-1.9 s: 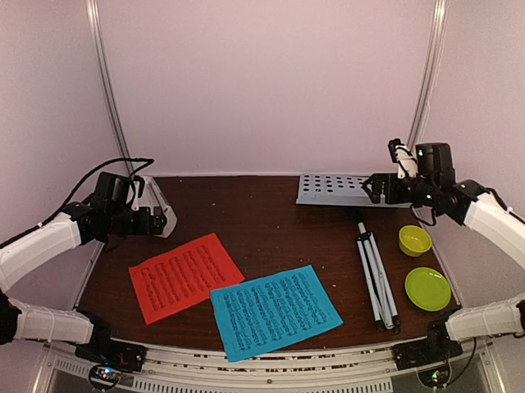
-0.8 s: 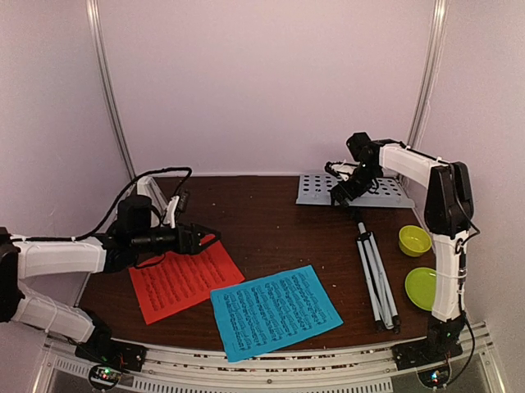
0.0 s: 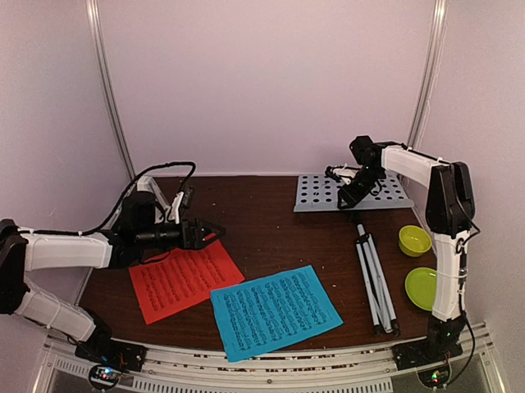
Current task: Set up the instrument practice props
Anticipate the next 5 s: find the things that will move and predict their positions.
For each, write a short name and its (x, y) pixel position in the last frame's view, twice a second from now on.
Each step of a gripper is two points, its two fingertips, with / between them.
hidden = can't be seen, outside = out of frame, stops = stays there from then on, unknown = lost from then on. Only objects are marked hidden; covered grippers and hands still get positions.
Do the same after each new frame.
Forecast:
white perforated music stand: (360, 227) (360, 227) (356, 232) (354, 235) (354, 235) (355, 235) (356, 228) (358, 207) (362, 181) (368, 151) (364, 126)
blue music sheet: (274, 311) (274, 311) (250, 305) (234, 300) (226, 298) (226, 298) (227, 298) (227, 300) (233, 302) (243, 302) (249, 302)
robot's left gripper: (211, 230)/(225, 231) (215, 230)/(228, 230) (217, 228)/(230, 228) (220, 228)/(231, 228) (223, 228)/(234, 227) (224, 227)/(234, 225) (225, 224)/(235, 222) (223, 219)/(233, 218) (216, 212)/(227, 212) (212, 205)/(224, 206) (214, 200)/(230, 210)
robot's right gripper: (341, 208)/(348, 202) (343, 207)/(348, 202) (344, 208)/(346, 206) (345, 211)/(349, 208) (350, 217)/(357, 213) (361, 217)/(362, 216) (362, 204)/(362, 204) (361, 183)/(362, 182) (366, 159)/(366, 159) (376, 139)/(376, 138) (373, 127)/(373, 126)

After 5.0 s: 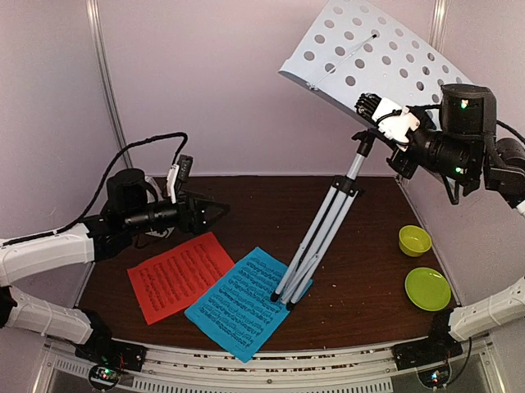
white perforated music stand: (365, 127) (349, 111) (353, 95) (354, 93) (354, 96) (355, 98) (357, 100) (358, 94) (345, 109) (342, 114) (350, 120)
robot's left gripper: (214, 200)/(229, 209) (240, 199)/(261, 218) (258, 201)/(279, 216) (267, 193)/(287, 206) (277, 182)/(294, 193) (285, 179)/(299, 189) (292, 187)/(296, 192) (288, 178)/(292, 184) (293, 191)/(296, 196) (290, 203)/(292, 208) (291, 203)/(294, 208)
robot's right gripper: (374, 128)/(374, 127) (345, 113)/(345, 112) (344, 96)/(344, 95) (343, 94)/(343, 93) (340, 95)/(340, 95) (337, 99)/(337, 98) (337, 100)/(337, 100) (340, 92)/(340, 92) (324, 102)/(324, 101) (317, 110)/(317, 109) (307, 120)/(315, 100)

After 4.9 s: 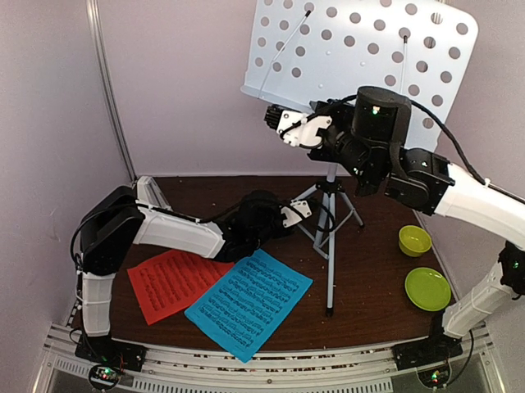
white perforated music stand: (350, 120) (349, 120) (346, 121) (345, 121) (343, 122) (341, 122) (341, 122) (344, 122) (345, 121) (328, 115) (310, 108)
robot's left gripper: (291, 203)/(294, 208) (291, 204)/(293, 209) (290, 204)/(292, 209) (288, 205)/(290, 210) (281, 208)/(286, 219) (276, 212)/(281, 228) (273, 215)/(278, 231) (276, 216)/(281, 227) (276, 216)/(278, 220) (272, 214)/(274, 218) (256, 214)/(259, 218)
robot's right gripper: (307, 119)/(313, 103) (296, 133)/(310, 95) (281, 150)/(301, 105) (278, 189)/(307, 140) (289, 226)/(318, 184) (290, 265)/(317, 235) (316, 271)/(343, 257) (324, 269)/(347, 259) (325, 267)/(341, 260) (328, 256)/(340, 250) (318, 244)/(328, 238)

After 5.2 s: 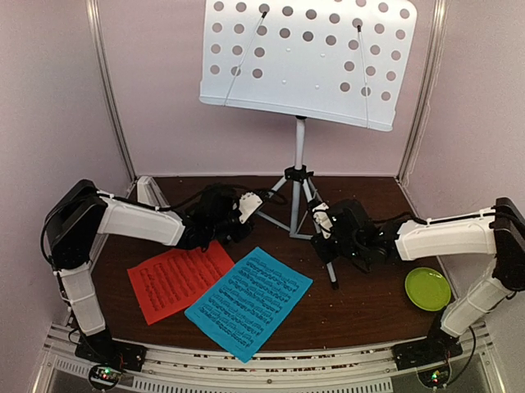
robot's left gripper: (249, 214)/(252, 217) (244, 214)/(247, 217) (237, 219)/(245, 228) (225, 224)/(239, 240) (212, 259)/(226, 270) (195, 286)/(207, 292) (188, 306)/(201, 307) (186, 314)/(201, 313) (192, 302)/(207, 302) (208, 291)/(221, 292) (227, 281)/(234, 282)
robot's right gripper: (313, 241)/(322, 235) (305, 238)/(314, 232) (298, 239)/(313, 228) (292, 232)/(313, 215) (279, 256)/(298, 235) (264, 296)/(277, 277) (269, 304)/(279, 288) (277, 304)/(285, 292) stops

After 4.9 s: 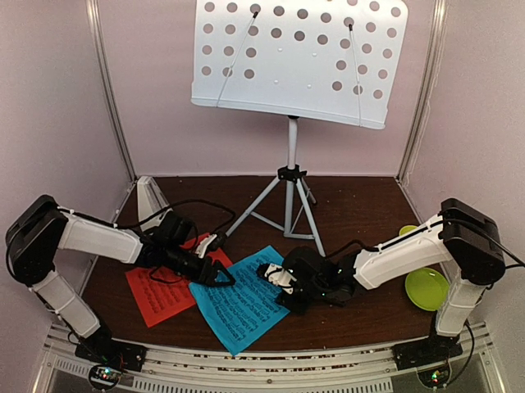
blue music sheet: (249, 299) (249, 300) (244, 284) (250, 273) (260, 265) (272, 259) (277, 266) (276, 268) (286, 246) (292, 241) (318, 182)
robot's left gripper: (225, 281)/(234, 282) (228, 282)/(229, 282) (221, 272)/(221, 272) (210, 267)/(210, 268) (217, 262)/(217, 262) (215, 228)/(224, 262) (250, 232)/(253, 258) (258, 248)/(258, 249) (248, 225)/(248, 225) (252, 221)/(252, 221) (236, 164)/(243, 178)
robot's right gripper: (278, 301)/(284, 290) (283, 297)/(292, 281) (295, 270)/(314, 245) (320, 256)/(339, 227) (310, 253)/(315, 234) (313, 242)/(313, 241) (308, 253)/(308, 253) (307, 262)/(311, 244) (328, 264)/(340, 230) (327, 228)/(329, 222) (355, 174)/(355, 174)

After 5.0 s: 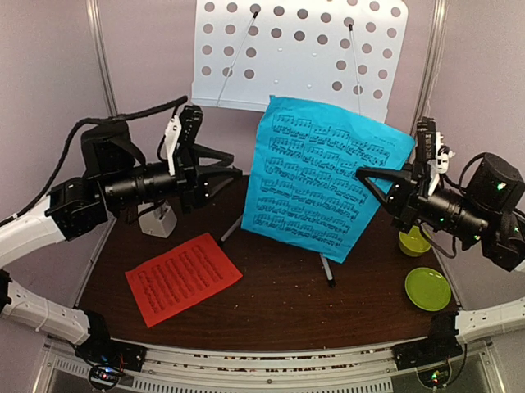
blue music sheet: (320, 176) (365, 87) (339, 67) (335, 51) (327, 57) (314, 53) (301, 51) (279, 48) (263, 46) (253, 45) (242, 44)
robot's left gripper: (232, 159)/(241, 173) (201, 75)/(222, 87) (227, 57)/(248, 67) (232, 52)/(241, 56) (237, 57)/(238, 57) stops
robot's right gripper: (359, 170)/(359, 169) (401, 88)/(401, 88) (377, 53)/(377, 53) (377, 31)/(377, 31) (369, 36)/(370, 36) (361, 30)/(362, 30) (344, 21)/(344, 21) (317, 14)/(318, 14) (297, 7)/(298, 7) (281, 9)/(281, 9) (273, 8)/(273, 8)

